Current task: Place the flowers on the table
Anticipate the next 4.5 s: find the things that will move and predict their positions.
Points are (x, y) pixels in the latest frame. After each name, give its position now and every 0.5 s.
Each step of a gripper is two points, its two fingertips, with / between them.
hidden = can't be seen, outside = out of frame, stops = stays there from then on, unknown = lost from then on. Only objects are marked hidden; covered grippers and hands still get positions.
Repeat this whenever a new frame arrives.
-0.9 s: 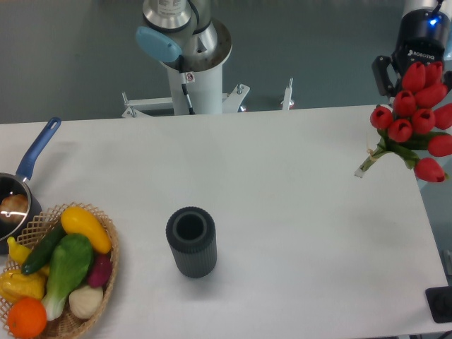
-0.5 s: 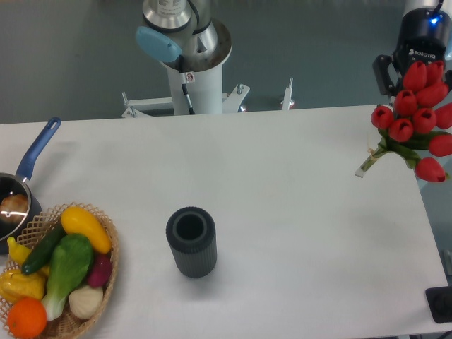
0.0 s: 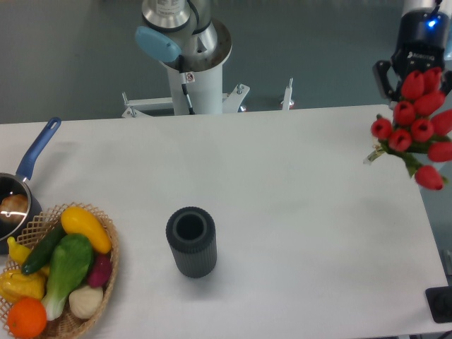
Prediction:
bunch of red tulips: (416, 129) (387, 157) (349, 184) (317, 208) (303, 219) (298, 222) (295, 223) (285, 219) stops
gripper: (419, 125)/(398, 122) (394, 145)/(376, 144) (359, 169)/(343, 166) (326, 197)/(312, 193) (315, 209)/(302, 204) (310, 211)/(296, 207) (314, 214)/(292, 208) (336, 204)/(296, 196) (375, 177)/(328, 171) (393, 156)/(345, 149)

